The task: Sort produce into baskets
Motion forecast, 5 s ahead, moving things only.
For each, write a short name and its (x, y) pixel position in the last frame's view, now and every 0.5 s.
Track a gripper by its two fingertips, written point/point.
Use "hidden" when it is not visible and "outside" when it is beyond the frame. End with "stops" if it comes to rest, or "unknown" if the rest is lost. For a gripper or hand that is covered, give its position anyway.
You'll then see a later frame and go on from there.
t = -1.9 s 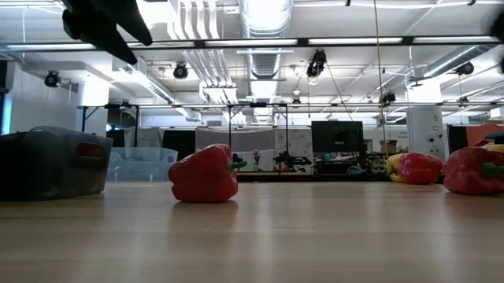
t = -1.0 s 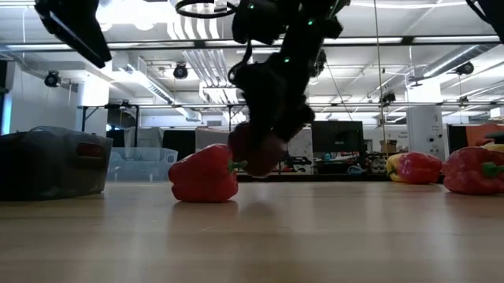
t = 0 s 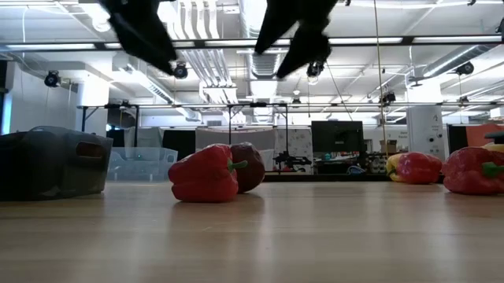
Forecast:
dark reddish-brown sweet potato: (243, 167) (243, 167) (243, 167) (171, 146) (99, 125) (54, 115) (49, 123) stops
dark grey plastic basket: (50, 164) (50, 164) (50, 164) (50, 164) (50, 164) (54, 164) (62, 164) stops
robot's left gripper: (173, 74)/(175, 60) (223, 108)/(232, 91) (238, 167)/(253, 166) (231, 171)/(249, 170) (116, 103)/(127, 102) (63, 129)/(79, 131) (118, 86)/(120, 67) (189, 90)/(161, 76) (221, 137)/(195, 135) (214, 157)/(188, 154) (211, 179)/(206, 189)
robot's right gripper: (258, 50)/(278, 74) outside/(326, 33) outside/(342, 39) (312, 4)/(339, 42) (307, 19)/(329, 53) (285, 22)/(307, 57) (295, 2)/(316, 46) outside/(376, 32) outside/(410, 22) outside/(414, 21) outside

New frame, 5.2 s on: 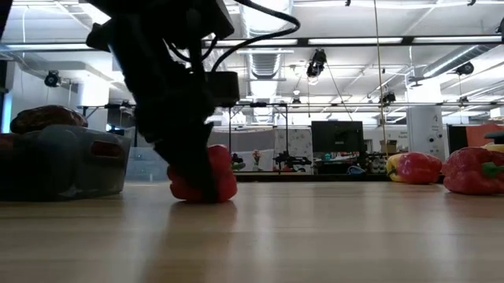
robot's left gripper: (202, 202)/(205, 208) (169, 103)/(176, 78) outside outside outside outside outside outside outside outside outside

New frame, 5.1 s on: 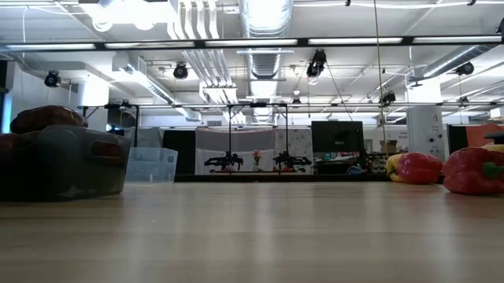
red bell pepper: hidden hidden (498, 90) (228, 159) (176, 162) (124, 166) (201, 161) (207, 167) (199, 167) (194, 159) (182, 151)
robot's left gripper: outside outside outside outside outside (98, 40)/outside (150, 142)/(124, 106) (168, 174)/(169, 154) (160, 171)/(156, 146) (165, 164)/(164, 134) (190, 167)/(198, 140)
robot's right gripper: outside outside outside (206, 103)/(234, 129) (171, 46)/(216, 93) outside/(352, 25) outside/(457, 1) outside/(416, 9) (256, 110)/(277, 114) (161, 93)/(217, 123) (173, 74)/(225, 112)

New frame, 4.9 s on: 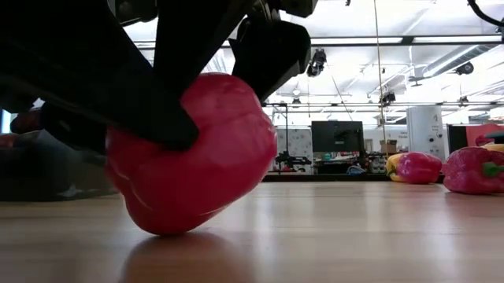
red bell pepper: (190, 153) (152, 142) hidden hidden hidden hidden hidden hidden hidden hidden hidden
red bell pepper: (475, 171) (475, 171) (475, 171) (475, 171) (475, 171) (475, 171) (475, 171) (470, 171) (390, 161) (270, 172) (243, 174)
robot's left gripper: (188, 168)/(195, 140) (150, 154)/(139, 138) outside outside outside outside outside outside outside outside outside
robot's right gripper: (164, 83)/(219, 119) outside/(279, 19) outside outside (345, 1)/(368, 21) (424, 102)/(480, 97) (441, 155)/(499, 147) (436, 185)/(494, 186) (373, 165)/(406, 170) (238, 186)/(283, 193) (136, 132)/(206, 160)

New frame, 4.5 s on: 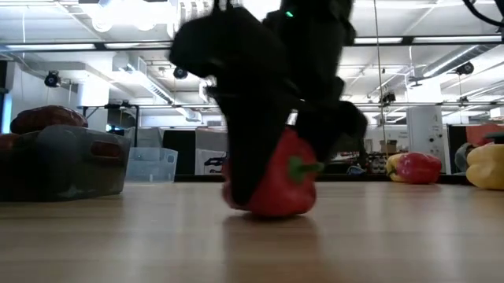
red bell pepper: (270, 172) (243, 174) (216, 175) (194, 176) (193, 174) (175, 168) (132, 175) hidden hidden hidden hidden
robot's left gripper: outside outside outside (171, 13)/outside (212, 98)/(176, 79) (231, 172)/(189, 183) (184, 190)/(148, 201) outside outside outside outside
robot's right gripper: (238, 186)/(283, 193) (136, 132)/(206, 160) outside/(271, 25) outside outside outside outside outside outside (325, 4)/(362, 20) (369, 100)/(400, 98)

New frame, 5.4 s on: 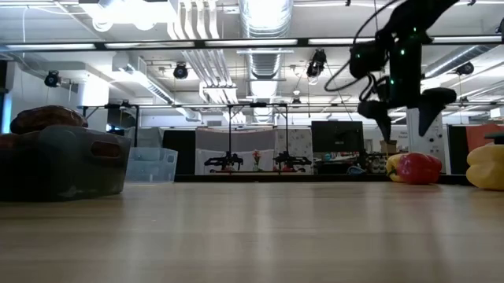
red bell pepper: (419, 168) (422, 168) (419, 168) (387, 166) (319, 166) (253, 165) (194, 165) (147, 165) (142, 162) (135, 143) hidden
robot's left gripper: outside (40, 26)/outside (37, 33)/outside (28, 35)/outside (16, 31)/outside (23, 68)/outside (98, 134)/outside (145, 140)/(75, 113) (153, 183)/(95, 181) (115, 101)/(56, 91) outside
robot's right gripper: (388, 140)/(420, 133) (406, 162)/(439, 153) (404, 174)/(436, 165) (372, 159)/(406, 158) (315, 154)/(349, 161) (158, 130)/(219, 143) (97, 138)/(178, 140) (116, 147)/(174, 134) (111, 145)/(167, 131) outside/(214, 44) outside/(237, 36)

